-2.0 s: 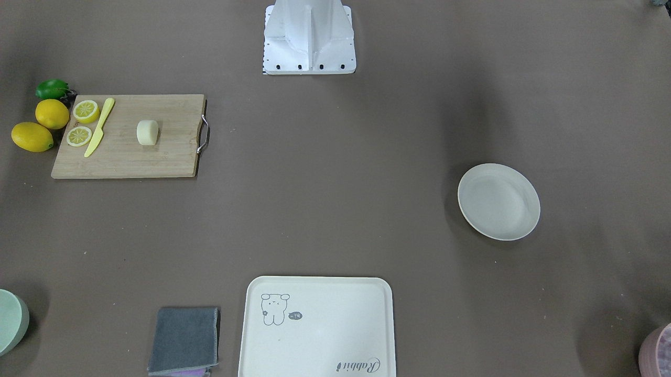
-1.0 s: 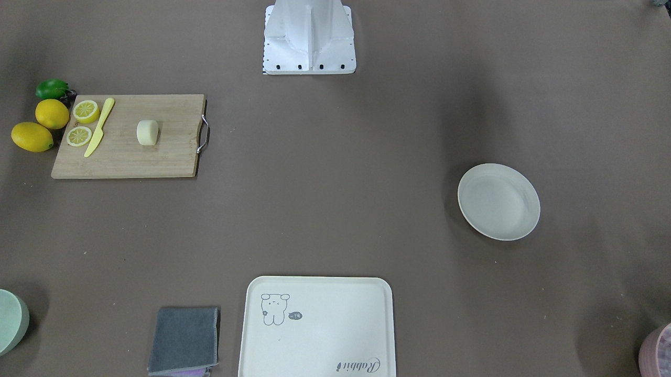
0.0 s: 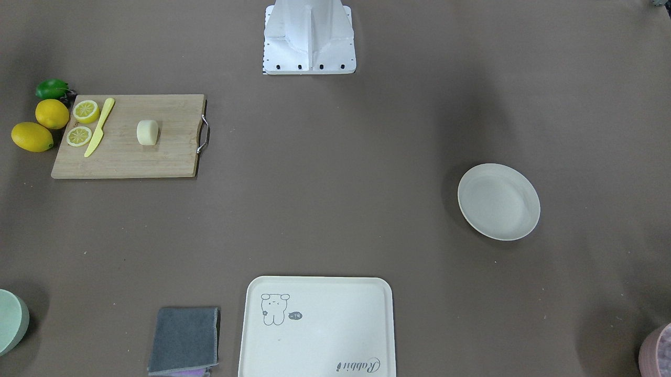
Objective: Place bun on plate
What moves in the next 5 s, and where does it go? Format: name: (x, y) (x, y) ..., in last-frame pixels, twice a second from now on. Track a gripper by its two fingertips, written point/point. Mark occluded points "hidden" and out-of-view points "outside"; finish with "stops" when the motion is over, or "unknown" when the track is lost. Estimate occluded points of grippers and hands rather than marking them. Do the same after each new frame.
round white plate: (499, 202) (499, 202) (499, 202) (499, 202) (499, 202) (499, 202) (496, 202) (487, 200) (478, 199) (418, 188) (359, 177)
robot's left gripper: outside outside outside outside/(659, 163) (614, 200)/(579, 194) (560, 205)/(530, 199) (544, 202)/(520, 196) (531, 200)/(526, 199) (515, 197)/(515, 197) (469, 190)/(468, 190) (400, 179)/(399, 179)
robot's right gripper: outside outside outside outside (39, 163)/outside (59, 163)/(20, 165) stops

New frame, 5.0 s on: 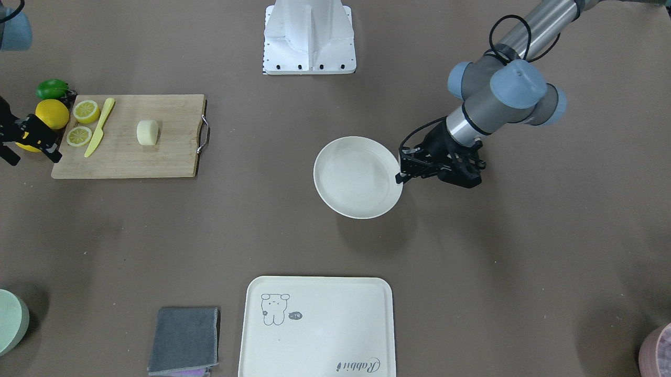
round white plate: (359, 177) (334, 168) (310, 159) stops
robot's left gripper: (400, 179)/(399, 179) (359, 167)/(358, 167) (350, 162)/(348, 162) (359, 167)/(341, 163) (408, 173)/(372, 164) (557, 188)/(512, 179) outside outside outside stops
robot's right gripper: (58, 160)/(19, 163) (58, 160)/(19, 163) (58, 160)/(19, 163) (60, 160)/(21, 163) (89, 155)/(53, 156) (130, 151)/(95, 149) (149, 146)/(114, 144) (157, 142)/(122, 141) (169, 134)/(135, 134) (166, 135)/(139, 135) (159, 134)/(148, 134)

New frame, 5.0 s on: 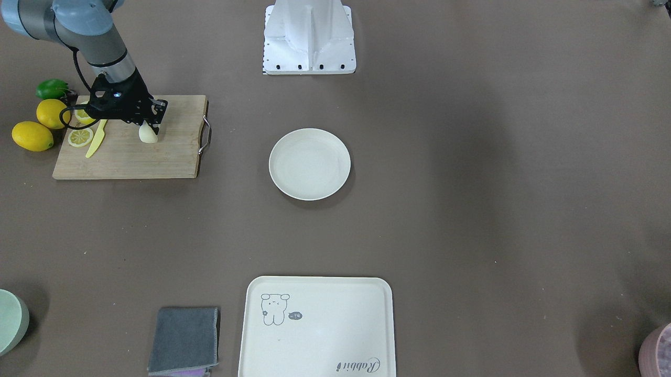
pale steamed bun: (149, 131) (179, 133) (230, 142) (281, 151) (316, 158) (311, 162) (306, 165) stops
robot's right gripper: (159, 134)/(148, 134) (189, 135)/(185, 135) (248, 145)/(245, 144) (301, 155)/(296, 155) (325, 159)/(301, 156) (331, 160)/(294, 155) (316, 173)/(276, 168) (251, 191)/(206, 188) (151, 210)/(101, 209) (20, 190)/outside outside

